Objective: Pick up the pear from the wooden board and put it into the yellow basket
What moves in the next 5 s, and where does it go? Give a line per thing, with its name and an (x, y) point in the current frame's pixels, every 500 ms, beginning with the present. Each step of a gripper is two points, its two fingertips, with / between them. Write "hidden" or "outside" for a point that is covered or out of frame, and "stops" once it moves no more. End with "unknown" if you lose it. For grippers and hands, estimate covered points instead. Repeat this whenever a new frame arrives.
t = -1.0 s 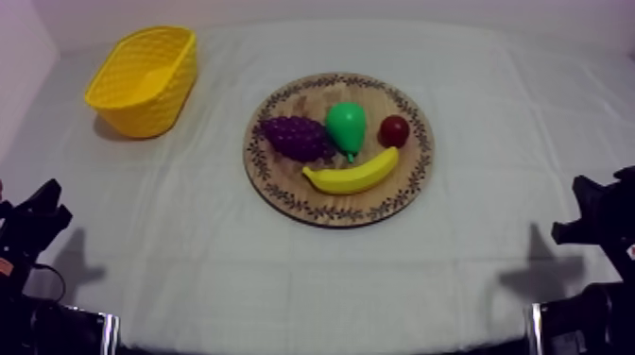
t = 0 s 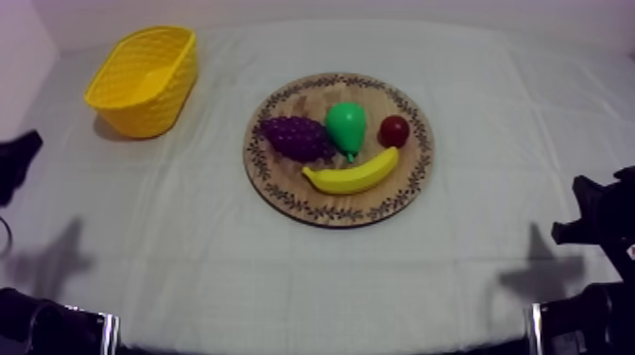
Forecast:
green toy pear: (346, 129) (346, 129) (346, 129) (346, 129) (346, 129) (346, 129) (346, 129) (333, 114) (299, 78) (265, 41) (230, 29)
robot's left gripper: (39, 141)/(39, 141) (65, 3)/(65, 3) outside (297, 96)/(308, 94) (289, 110)/(355, 104) (297, 112)/(363, 105) (303, 115)/(361, 114) (314, 124)/(363, 128) (317, 127)/(358, 130) (296, 76)/(340, 76) (155, 29)/(195, 16)

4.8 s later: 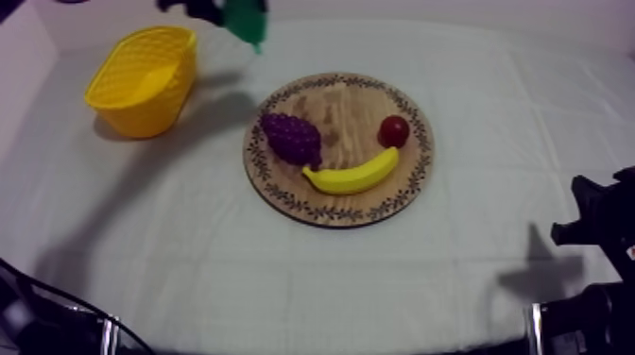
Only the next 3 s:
green toy pear: (245, 19) (207, 43) (169, 68) (145, 86) (144, 94) (148, 95) (156, 91)
robot's left gripper: (211, 30)/(255, 21) (116, 61)/(151, 48) (128, 83)/(159, 77) (132, 84)/(168, 78) (131, 60)/(134, 59) (71, 105)/(71, 105) (62, 190)/(62, 190)

